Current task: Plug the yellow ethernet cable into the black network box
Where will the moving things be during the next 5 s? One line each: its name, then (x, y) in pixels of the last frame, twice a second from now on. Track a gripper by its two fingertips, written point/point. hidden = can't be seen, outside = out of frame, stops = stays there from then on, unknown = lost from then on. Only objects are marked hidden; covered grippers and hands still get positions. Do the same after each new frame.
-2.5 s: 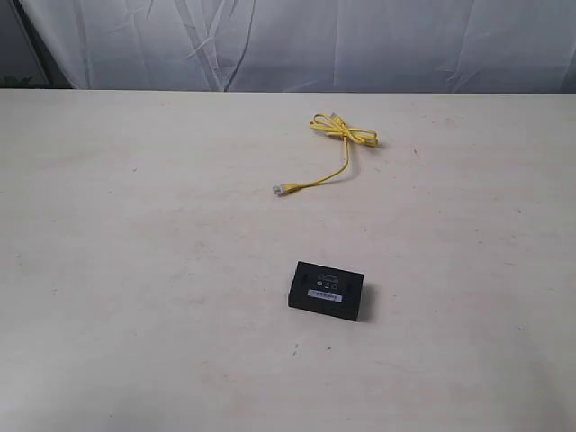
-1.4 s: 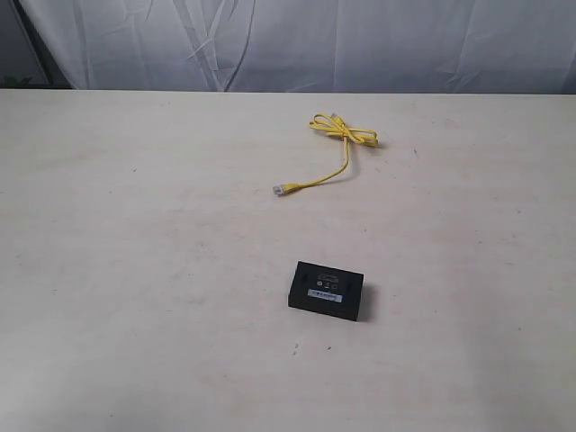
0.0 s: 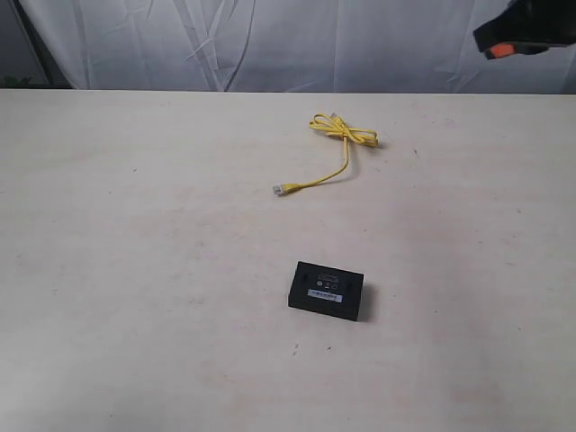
yellow ethernet cable: (336, 148) (336, 148) (336, 148) (336, 148) (341, 149) (361, 143) (416, 152) (499, 219) (517, 279) (512, 269) (509, 266)
robot's right gripper: (480, 51)/(480, 51) (369, 91)/(369, 91) (325, 156)/(325, 156) (345, 177)/(331, 152) (340, 184)/(328, 160) (336, 175)/(335, 172) (383, 147)/(382, 145) (485, 244)/(484, 242) (479, 288)/(478, 285) (482, 305)/(465, 250) (416, 227)/(419, 224)

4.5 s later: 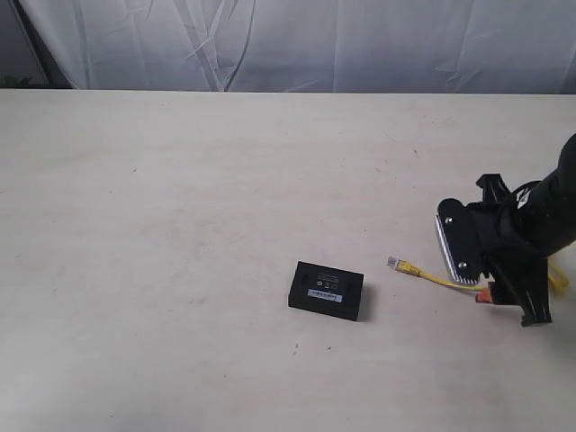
yellow ethernet cable: (512, 269) (509, 266) (509, 266) (509, 266) (509, 266) (509, 266) (509, 266) (509, 266) (512, 258) (513, 254) (513, 254)
robot's left gripper: outside outside outside (64, 207)/(64, 207) (197, 238)/(197, 238) (238, 242)/(239, 242) (239, 232)/(239, 232) (242, 231)/(242, 232) (242, 230)/(242, 231) (243, 245)/(248, 248) (266, 259)/(337, 289)
robot's right gripper: (482, 305)/(465, 250) (416, 227)/(419, 224) (400, 199)/(400, 199) (418, 216)/(418, 216) (427, 236)/(427, 236) (442, 242)/(446, 236) (420, 275)/(427, 245) (411, 278)/(420, 249) (412, 277)/(417, 258) (417, 268)/(419, 261) (418, 263)/(421, 257)

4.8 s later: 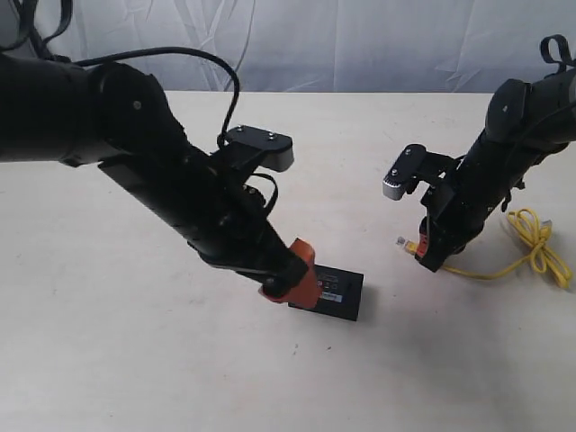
yellow ethernet cable: (514, 254) (513, 254) (511, 254) (510, 254) (510, 254) (501, 253) (494, 252) (492, 253) (485, 263) (482, 285) (480, 287)
black network box: (326, 291) (326, 291) (326, 291) (325, 287) (317, 282) (311, 278) (310, 278) (312, 275) (316, 271) stops
robot's left gripper: (255, 263)/(316, 301) (275, 258)/(350, 289) (289, 271)/(363, 300) (299, 268)/(373, 294) (272, 267)/(343, 303) (252, 229)/(307, 286) (281, 298)/(281, 298) (283, 291)/(284, 291) (293, 261)/(293, 262) (267, 244)/(267, 245) (288, 258)/(288, 258)
robot's right gripper: (424, 265)/(426, 260) (416, 262)/(419, 256) (412, 259)/(416, 254) (410, 257)/(414, 252) (410, 257)/(414, 252) (401, 251)/(405, 247) (393, 244)/(398, 240) (391, 248)/(395, 244) (383, 262)/(387, 258) (387, 291)/(392, 287) (380, 291)/(385, 285)

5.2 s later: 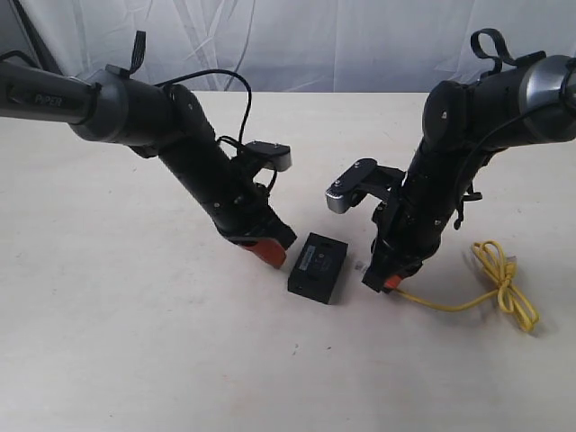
yellow ethernet cable: (479, 288) (477, 288) (473, 288) (472, 285) (471, 281) (470, 280) (470, 282) (466, 282) (465, 281) (464, 277) (459, 273)
robot's left gripper: (283, 263)/(283, 263) (290, 266)/(291, 266) (291, 261)/(291, 261) (293, 263)/(293, 263) stops
robot's right gripper: (380, 291)/(384, 285) (376, 292)/(380, 286) (370, 295)/(373, 289) (362, 300)/(365, 293) (367, 290)/(370, 283) (366, 289)/(368, 283) (374, 300)/(376, 293) (361, 292)/(364, 286) (360, 289)/(363, 282) (361, 285)/(363, 278) (352, 287)/(355, 281)

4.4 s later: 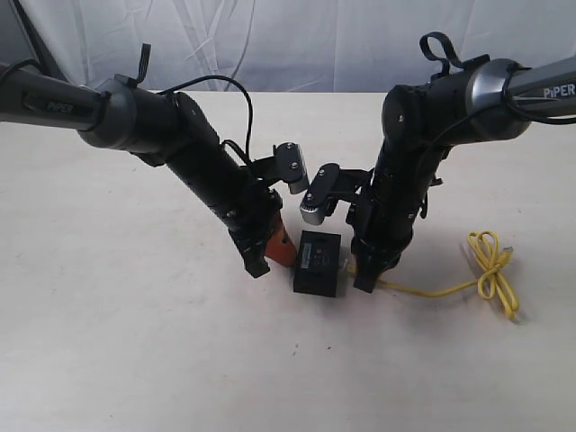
yellow ethernet cable: (464, 277) (460, 274) (455, 270) (443, 261) (418, 242) (408, 240) stops
black network box: (318, 264) (314, 261) (310, 259) (300, 255) (281, 243) (274, 245) stops
robot's left gripper: (295, 264)/(295, 264) (295, 264)/(296, 264) (294, 261)/(294, 262) (256, 255)/(256, 256) (201, 214)/(201, 214) (173, 173)/(173, 174) (134, 148)/(135, 148) (58, 139)/(59, 140) (1, 107)/(1, 108) outside outside
robot's right gripper: (360, 283)/(362, 276) (353, 288)/(355, 281) (347, 286)/(349, 280) (345, 272)/(345, 265) (323, 258)/(323, 251) (310, 272)/(314, 234) (322, 210)/(329, 194) (467, 156)/(467, 156) (557, 114)/(557, 114) outside outside

